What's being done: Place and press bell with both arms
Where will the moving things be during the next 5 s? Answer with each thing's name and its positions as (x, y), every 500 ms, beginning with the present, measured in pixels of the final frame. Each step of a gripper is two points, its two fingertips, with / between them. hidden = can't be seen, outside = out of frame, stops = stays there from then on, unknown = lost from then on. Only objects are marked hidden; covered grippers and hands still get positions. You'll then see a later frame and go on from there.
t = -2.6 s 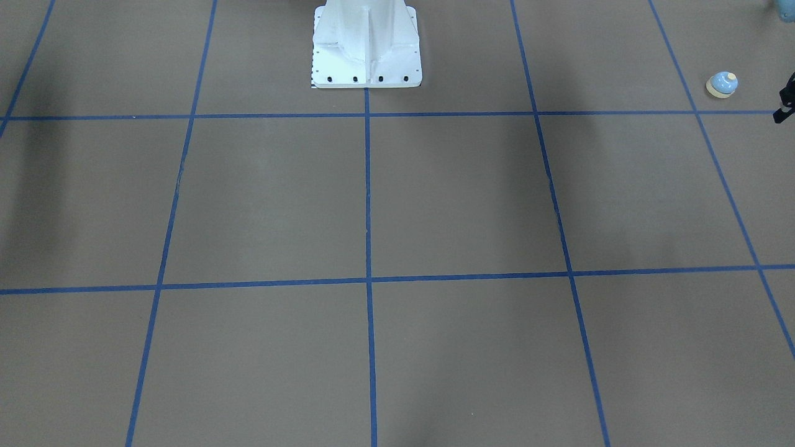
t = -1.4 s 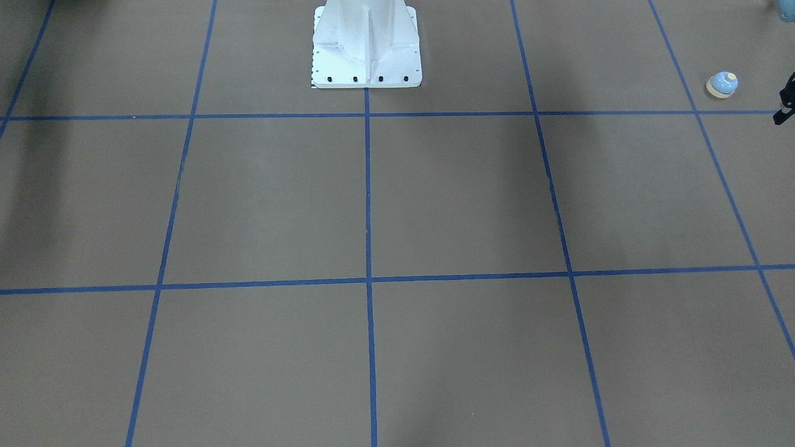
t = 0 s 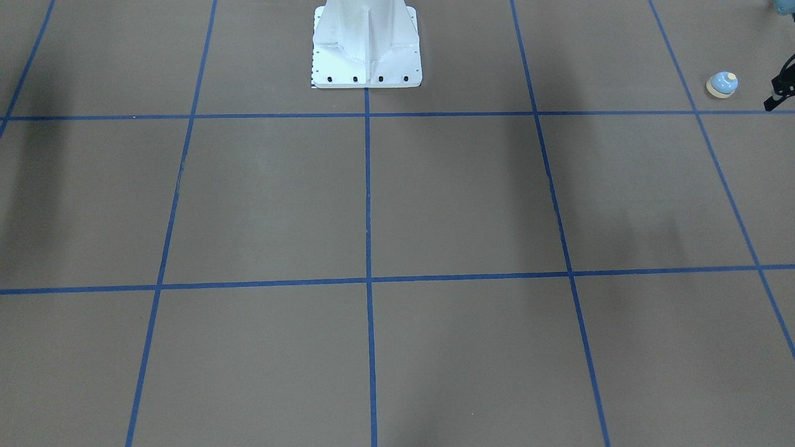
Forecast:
robot's left gripper: outside/(768, 108) outside/(772, 112) (776, 103)/(738, 102) (764, 86)/(728, 84) (752, 90)/(717, 86) (748, 93)/(713, 88) (745, 92)/(711, 86) (744, 91)/(710, 85) stops

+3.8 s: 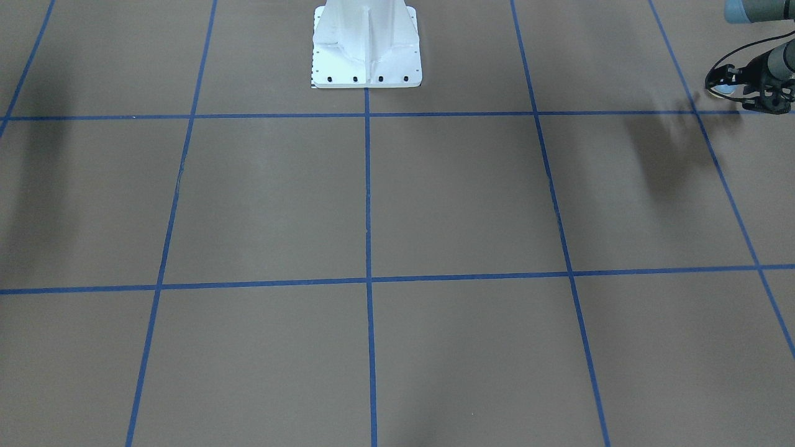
small blue bell: (722, 84) (722, 84) (722, 84) (722, 84) (691, 93) (659, 103) hidden hidden hidden hidden hidden
robot's left gripper: (742, 90)/(708, 85) (741, 89)/(707, 84) (741, 89)/(708, 84) (733, 89)/(709, 85) (709, 87)/(685, 81) (655, 110)/(628, 105) (545, 147)/(515, 144) (428, 167)/(396, 167) (381, 205)/(351, 206) (380, 212)/(350, 213) (383, 216)/(353, 218)

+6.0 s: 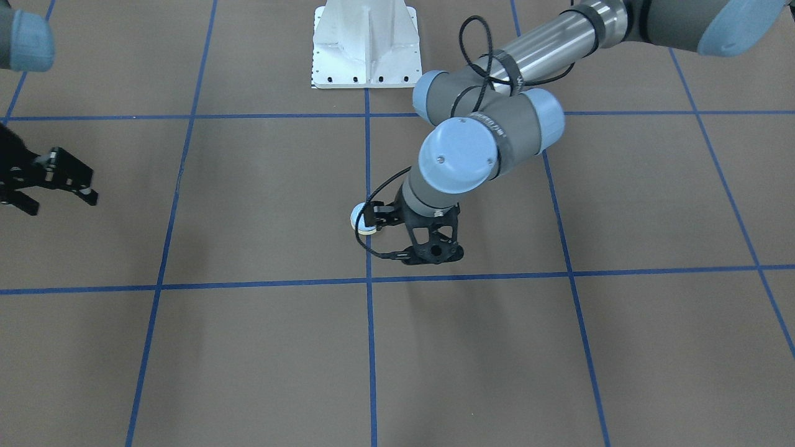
robot's left gripper: (426, 221)/(380, 223) (534, 199)/(490, 194) (587, 187)/(543, 179) (589, 187)/(546, 179) (589, 187)/(546, 179) (589, 186)/(546, 178) (589, 186)/(546, 178) (589, 186)/(546, 178) (588, 186)/(545, 178) (612, 179)/(568, 170) (702, 165)/(656, 154)
robot's right gripper: (88, 200)/(33, 209) (254, 200)/(230, 201) (343, 209)/(343, 209) (360, 216)/(360, 216) (362, 224)/(362, 224) (363, 223)/(363, 223) (362, 222)/(362, 222) (365, 215)/(365, 215) (320, 217)/(320, 217) (194, 214)/(194, 214) (55, 196)/(31, 198)

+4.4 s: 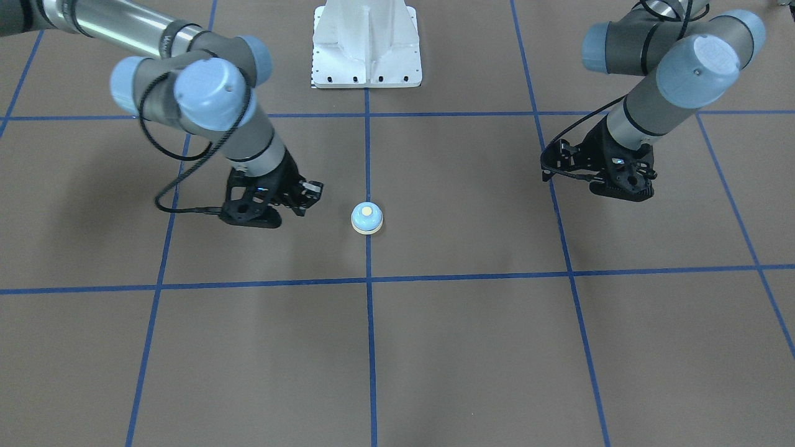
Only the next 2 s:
robot's left gripper: (600, 181)/(556, 173) (674, 169)/(629, 158) (794, 163)/(745, 151) outside/(791, 151) outside/(794, 156)
robot's right gripper: (231, 215)/(231, 215) (88, 201)/(72, 202) outside outside outside

